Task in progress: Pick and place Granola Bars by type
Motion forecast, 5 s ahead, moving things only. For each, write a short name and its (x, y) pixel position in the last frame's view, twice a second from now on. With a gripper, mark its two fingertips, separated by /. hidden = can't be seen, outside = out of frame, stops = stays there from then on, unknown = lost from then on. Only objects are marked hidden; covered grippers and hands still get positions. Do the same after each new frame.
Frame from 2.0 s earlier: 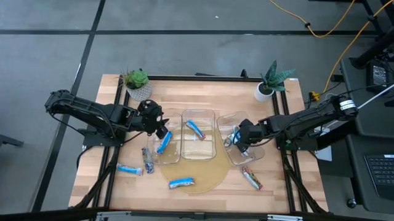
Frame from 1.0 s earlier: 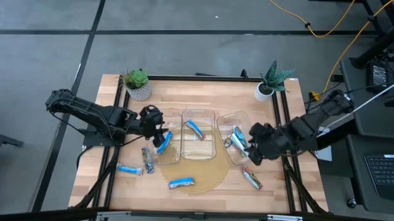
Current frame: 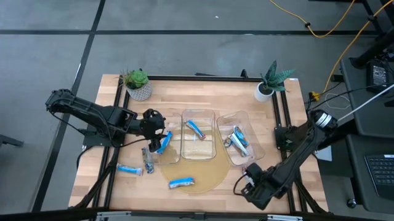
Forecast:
blue granola bar with red ends: (252, 178) (252, 178) (251, 179) (250, 181) (250, 186) (248, 191) (242, 183) (230, 166) (217, 146) (212, 128) (204, 115)
robot's right gripper: (250, 189)/(258, 183) (247, 185)/(259, 177) (247, 183)/(256, 178) (251, 182)/(253, 181) (251, 193)/(252, 193) (249, 194)/(250, 194) (244, 187)/(244, 187) (232, 171)/(232, 170) (219, 149)/(219, 148) (213, 130)/(213, 128) (206, 116)/(206, 116)

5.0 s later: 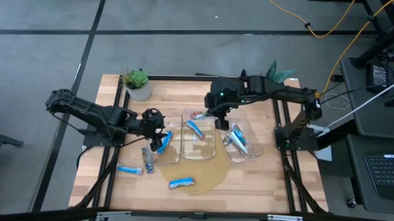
blue granola bar with red ends: (204, 115) (205, 130) (205, 146) stops
light blue granola bar: (129, 169) (129, 169) (129, 169) (129, 169) (129, 169) (129, 169) (129, 169) (129, 169) (129, 170) (131, 182) (136, 183)
robot's left gripper: (166, 128)/(168, 135) (166, 128)/(168, 135) (166, 128)/(168, 135) (168, 145)/(167, 152) (152, 171)/(149, 179) (134, 171)/(133, 178) (132, 169)/(133, 179) (132, 167)/(134, 176) (133, 171)/(133, 173) (136, 187)/(135, 188) (140, 203)/(139, 204)
robot's right gripper: (206, 116)/(206, 116) (206, 115)/(206, 115) (204, 117)/(204, 117) (204, 122)/(204, 120) (204, 127)/(204, 126) stops

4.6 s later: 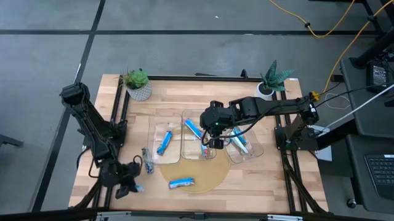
light blue granola bar: (131, 185) (137, 182) (143, 178) (150, 163) (158, 147) (167, 136) (179, 130) (186, 129) (195, 131) stops
robot's left gripper: (137, 191)/(137, 192) (142, 203)/(141, 204) (152, 190)/(151, 191) (157, 164)/(156, 165) (165, 147)/(165, 148) (171, 135)/(171, 136) (187, 131)/(186, 132) (188, 130)/(188, 131) (197, 132)/(196, 133) stops
robot's right gripper: (204, 130)/(204, 129) (204, 130)/(204, 129) (204, 130)/(204, 129) (209, 125)/(209, 125) (218, 121)/(218, 121) (232, 122)/(232, 121) (254, 116)/(254, 116) (262, 114)/(262, 114) (254, 129)/(254, 129) (247, 131)/(247, 131) (246, 128)/(246, 127)

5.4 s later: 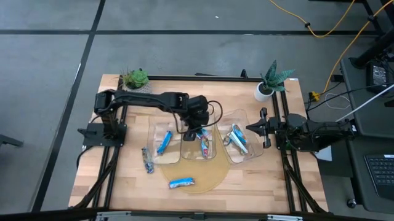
robot's left gripper: (203, 132)/(202, 133) (203, 127)/(203, 128) (203, 126)/(202, 129) (211, 118)/(209, 124) (195, 109)/(195, 114) (174, 112)/(176, 118) (162, 131)/(164, 137) (144, 158)/(147, 163) (136, 172)/(139, 176) (145, 173)/(148, 176) (144, 170)/(147, 173)

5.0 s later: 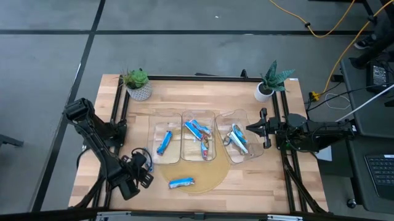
dark blue and silver granola bar: (148, 160) (147, 161) (147, 161) (148, 159) (149, 157) (147, 160) (143, 165) (138, 168) (135, 166) (139, 155) (143, 143)
clear plastic container: (165, 138) (165, 138) (165, 138) (165, 138) (165, 138) (160, 138) (155, 138) stops
bright blue granola bar: (164, 142) (164, 142) (164, 142) (164, 142) (164, 142) (161, 143) (156, 144) stops
robot's left gripper: (144, 170)/(147, 172) (145, 170)/(148, 173) (148, 173)/(151, 175) (147, 166)/(154, 170) (146, 165)/(149, 166) (147, 172)/(147, 172) (142, 181)/(142, 181) (137, 181)/(137, 181) (132, 178)/(132, 178) (138, 168)/(138, 168) (142, 155)/(142, 155)

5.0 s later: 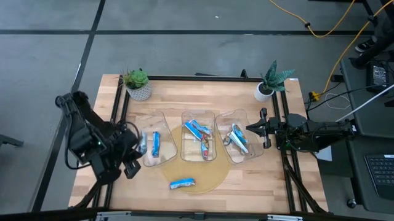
dark blue and silver granola bar: (143, 144) (148, 128) (152, 119) (155, 118) hidden hidden hidden (164, 141) (164, 142) stops
robot's left gripper: (142, 156)/(142, 156) (146, 138)/(146, 138) (150, 126)/(150, 126) (150, 127)/(150, 127) (151, 130)/(151, 130) (158, 138)/(158, 138) (163, 144)/(163, 144) (165, 150)/(165, 150) (162, 153)/(162, 153) stops

